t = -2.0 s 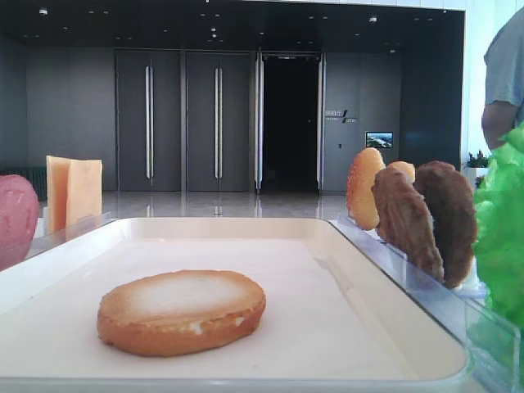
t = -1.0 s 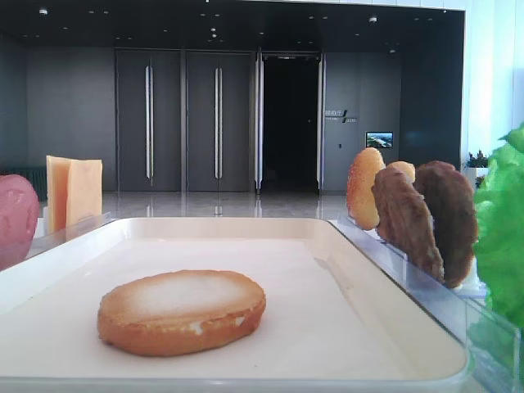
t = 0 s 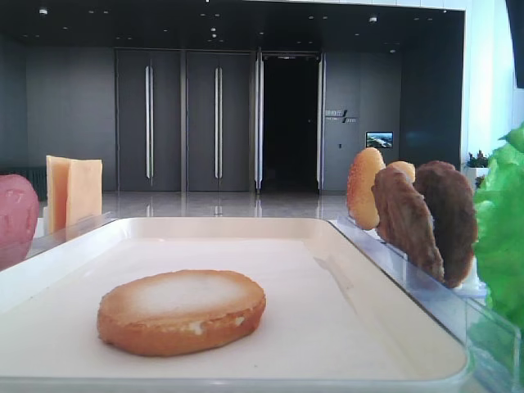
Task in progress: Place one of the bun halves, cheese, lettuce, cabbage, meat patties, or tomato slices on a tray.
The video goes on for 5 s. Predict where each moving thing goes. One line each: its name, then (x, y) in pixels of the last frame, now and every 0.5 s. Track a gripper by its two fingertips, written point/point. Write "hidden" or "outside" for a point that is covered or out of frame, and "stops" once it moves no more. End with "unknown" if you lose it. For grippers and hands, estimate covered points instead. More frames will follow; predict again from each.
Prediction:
green lettuce leaf: (514, 244) (514, 244) (514, 244) (513, 241) (517, 231) (470, 133) (339, 92) (197, 84) (105, 109) (46, 158) (79, 198)
robot's right gripper: outside outside outside outside outside outside outside outside outside (117, 55)/(119, 59) (169, 101)/(171, 104)

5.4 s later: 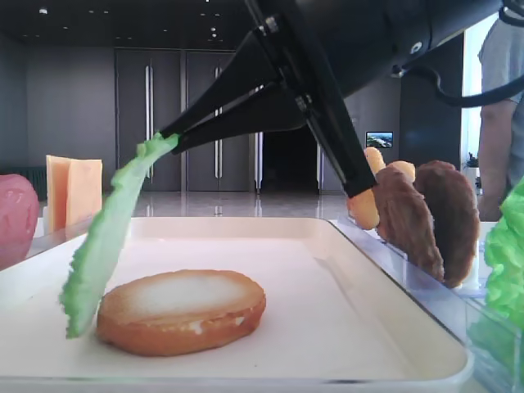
green lettuce leaf: (108, 233) (113, 228) (119, 223) (127, 223) (146, 240) (159, 246) (164, 250) (170, 262) (184, 290) stops
robot's right gripper: (168, 134)/(170, 137) (165, 124)/(167, 127) (176, 121)/(178, 124) (178, 129)/(180, 132) (199, 154)/(201, 157) (226, 166)/(228, 169) (230, 175)/(232, 177) (226, 169)/(243, 188) (215, 153)/(264, 208) (246, 52)/(296, 111) outside/(389, 47)

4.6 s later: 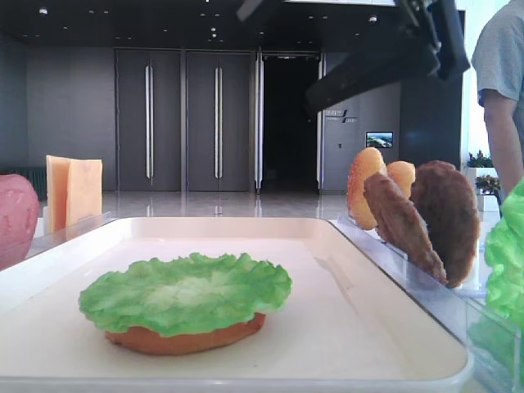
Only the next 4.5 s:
robot's right gripper: (250, 36)/(300, 97) (355, 2)/(408, 44) outside outside outside outside outside outside outside outside

